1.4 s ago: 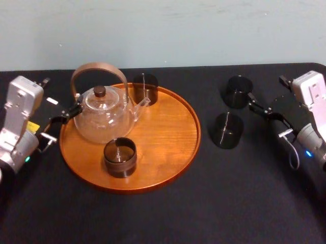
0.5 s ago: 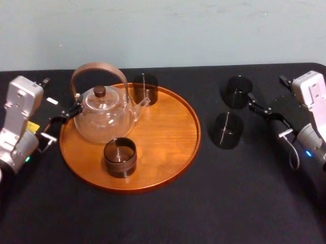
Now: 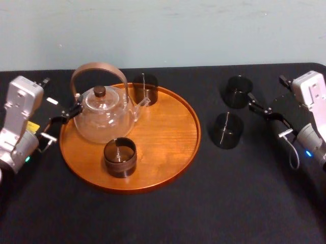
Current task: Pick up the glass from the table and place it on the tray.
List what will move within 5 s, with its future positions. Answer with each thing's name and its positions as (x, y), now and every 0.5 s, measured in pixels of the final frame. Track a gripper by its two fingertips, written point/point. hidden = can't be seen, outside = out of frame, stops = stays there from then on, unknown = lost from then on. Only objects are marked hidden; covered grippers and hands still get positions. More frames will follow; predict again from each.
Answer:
smoky glass cup: (228, 131) (228, 131) (228, 131) (228, 131) (228, 131) (228, 131) (228, 130) (225, 130) (224, 129) (224, 129) (223, 125)
robot's right gripper: (252, 96)/(281, 81) (246, 105)/(274, 89) (242, 118)/(270, 100) (231, 141)/(257, 123) (230, 146)/(255, 129) (228, 144)/(252, 128) (221, 136)/(244, 120) (210, 135)/(232, 120) (210, 134)/(231, 120) (210, 133)/(230, 120) (209, 131)/(229, 117)

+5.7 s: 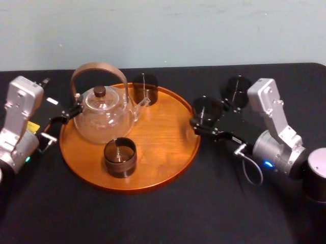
smoky glass cup: (206, 114) (180, 118) (169, 127) (161, 134) (159, 138) (157, 141) stops
robot's right gripper: (192, 121)/(212, 104) (167, 125)/(186, 106) (154, 134)/(172, 115) (148, 142)/(165, 123) (145, 147)/(162, 128) (144, 148)/(161, 130) (145, 149)/(162, 130) (147, 149)/(166, 129) (149, 153)/(168, 132) (155, 159)/(173, 138) (175, 156)/(194, 136)

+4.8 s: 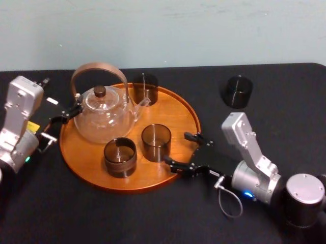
robot's right gripper: (166, 159)/(185, 138) (187, 151)/(208, 132) (212, 138)/(235, 123) (230, 132)/(254, 120) (244, 123)/(269, 113) (247, 109)/(272, 99) (239, 104)/(263, 94) (236, 97)/(260, 90) (230, 94)/(253, 86) (224, 91)/(246, 83) (224, 91)/(246, 83)

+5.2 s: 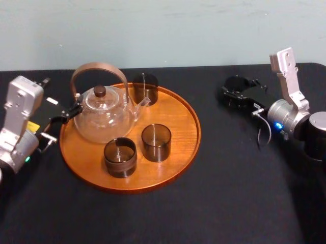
smoky glass cup: (236, 92) (236, 92) (236, 92) (230, 87) (215, 84) (200, 84) (188, 88) (177, 94) (172, 99) (168, 103) (164, 106)
robot's right gripper: (225, 91)/(245, 83) (225, 91)/(245, 83) (225, 90)/(245, 83) (220, 85)/(241, 77) (204, 83)/(224, 72) (188, 86)/(208, 73) (176, 90)/(196, 76) (165, 97)/(184, 83) (160, 102)/(178, 87) (156, 105)/(174, 90) (153, 110)/(171, 95)

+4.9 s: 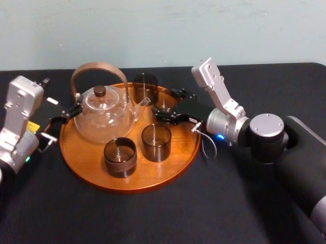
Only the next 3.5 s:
robot's right gripper: (154, 110)/(172, 95) (153, 112)/(170, 97) (153, 113)/(171, 97) (152, 113)/(172, 96) (156, 115)/(176, 98) (180, 109)/(202, 90) (214, 98)/(239, 82) (235, 93)/(262, 81)

